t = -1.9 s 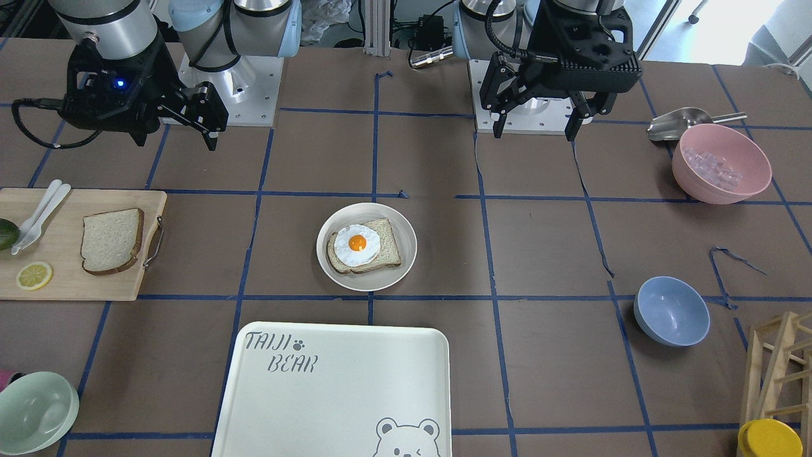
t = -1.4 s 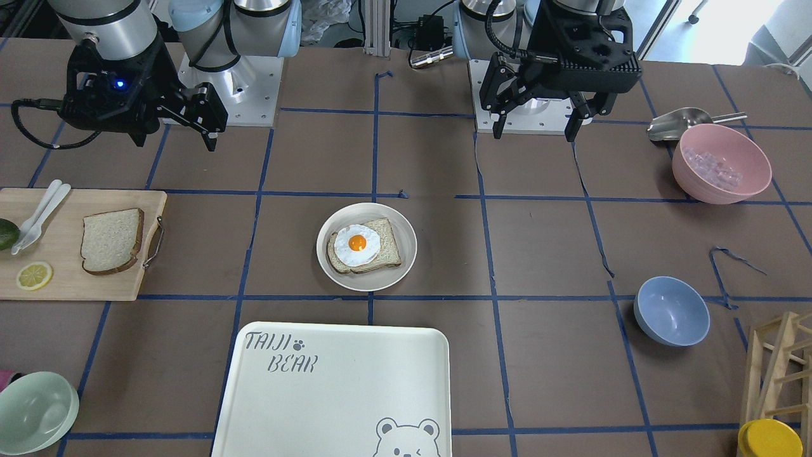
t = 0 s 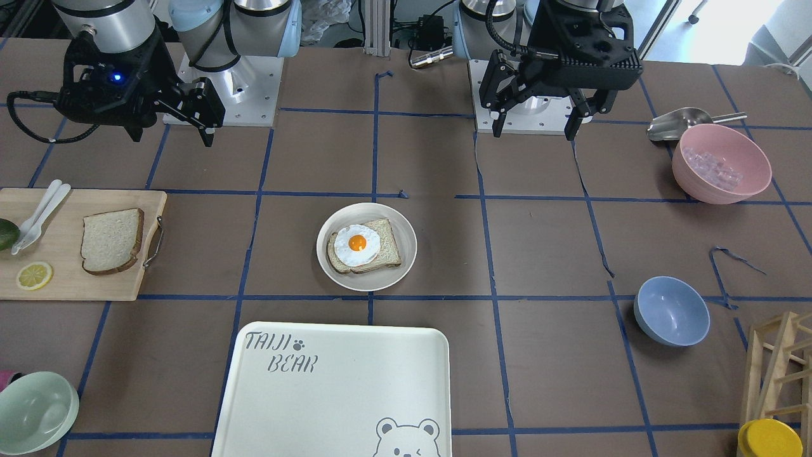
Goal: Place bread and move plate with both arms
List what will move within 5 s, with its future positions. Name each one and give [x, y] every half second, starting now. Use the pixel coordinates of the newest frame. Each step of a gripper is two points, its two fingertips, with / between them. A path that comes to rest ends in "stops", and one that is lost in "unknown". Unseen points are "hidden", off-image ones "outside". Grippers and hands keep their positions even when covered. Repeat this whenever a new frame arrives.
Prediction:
robot's right gripper: [208, 142]/[142, 137] [207, 143]/[142, 139] [209, 149]/[145, 145] [205, 166]/[143, 161] [171, 202]/[115, 195] [151, 234]/[102, 229] [143, 243]/[105, 239] [143, 246]/[113, 243] [145, 247]/[117, 244] [140, 246]/[123, 244] [130, 245]/[128, 245]

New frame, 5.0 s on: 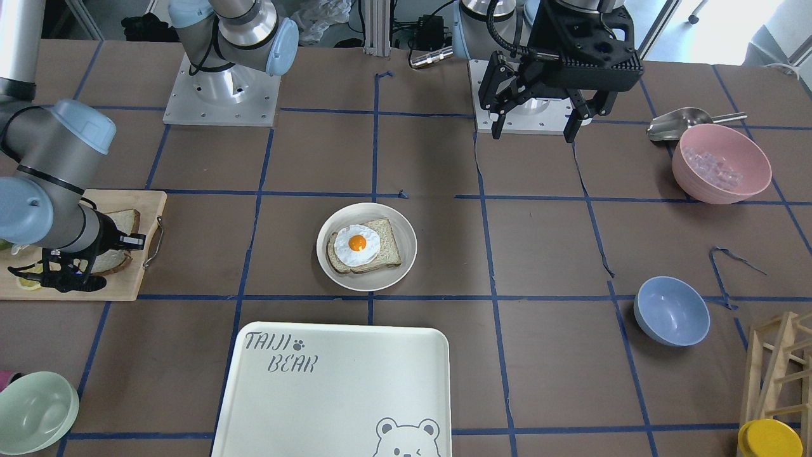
plain bread slice: [109, 241] [110, 237] [151, 231] [282, 224] [318, 232] [353, 239] stops
robot's right gripper: [129, 245]/[127, 245] [108, 239]/[106, 238] [165, 233]/[163, 233] [303, 223]/[301, 222] [363, 228]/[361, 227] [368, 233]/[367, 232] [372, 239]/[366, 235] [385, 251]/[346, 229] [364, 226]/[313, 213] [305, 197]/[246, 193] [255, 199]/[192, 198]

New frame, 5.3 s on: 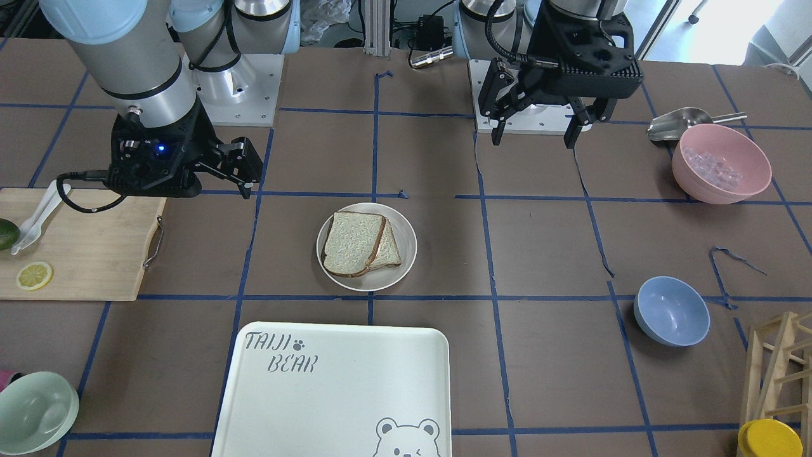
plain bread slice: [353, 242] [353, 242] [353, 242] [353, 242] [353, 242] [353, 242] [353, 242] [353, 242] [354, 242] [356, 247] [360, 257]
round white plate: [367, 246] [367, 246] [367, 246] [367, 246] [367, 246] [367, 246] [367, 246] [367, 246] [368, 246] [370, 250] [377, 260]
bread slice with fried egg: [364, 246] [364, 246] [364, 246] [364, 246] [364, 246] [364, 246] [364, 246] [365, 246] [366, 246] [369, 250] [374, 259]
robot's left gripper: [564, 142]/[498, 140] [562, 139]/[497, 137] [559, 138]/[494, 136] [559, 136]/[494, 134] [560, 136]/[495, 134] [539, 161]/[479, 162] [477, 207]/[428, 210] [444, 228]/[400, 228] [431, 238]/[401, 237] [419, 243]/[411, 243] [422, 251]/[419, 251]
robot's right gripper: [246, 193]/[183, 192] [241, 174]/[176, 172] [237, 169]/[171, 172] [237, 163]/[170, 168] [236, 154]/[169, 159] [237, 145]/[170, 150] stops

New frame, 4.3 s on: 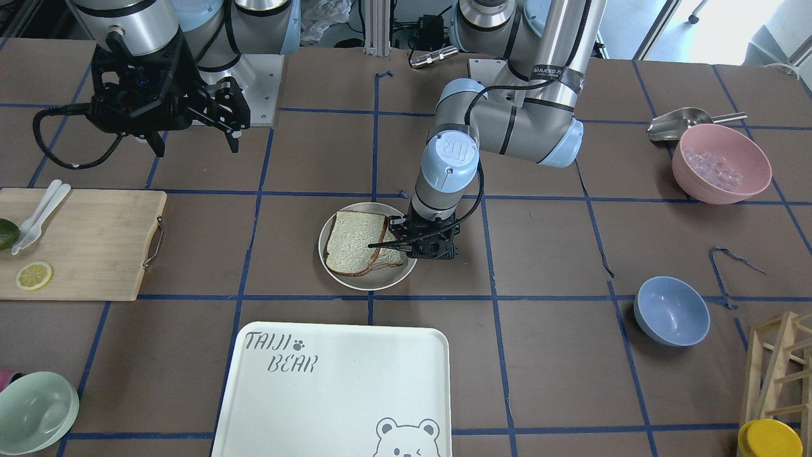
plain bread slice: [354, 242] [358, 253] [363, 264] [354, 309] [345, 354] [337, 396] [337, 402] [337, 408] stops
round white plate: [368, 246] [374, 256] [381, 266] [375, 311] [368, 356] [363, 397] [362, 402] [361, 406] stops
bread slice with fried egg: [367, 246] [372, 256] [378, 265] [372, 309] [365, 352] [359, 392] [358, 398] [357, 403] stops
robot's left gripper: [425, 242]/[404, 241] [420, 246]/[415, 246] [426, 258]/[424, 258] [430, 282]/[427, 282] [428, 330]/[426, 330] [418, 385]/[416, 385] [416, 396]/[414, 396] [431, 387]/[404, 391] [470, 313]/[418, 320] [495, 227]/[437, 229] [519, 160]/[459, 160]
robot's right gripper: [234, 148]/[166, 152] [233, 148]/[165, 152] [228, 148]/[160, 151] [227, 148]/[158, 151] [226, 149]/[157, 151] [226, 149]/[157, 151] [225, 150]/[156, 152] [214, 151]/[144, 151] [216, 149]/[145, 150] [222, 150]/[153, 148] [225, 148]/[157, 146]

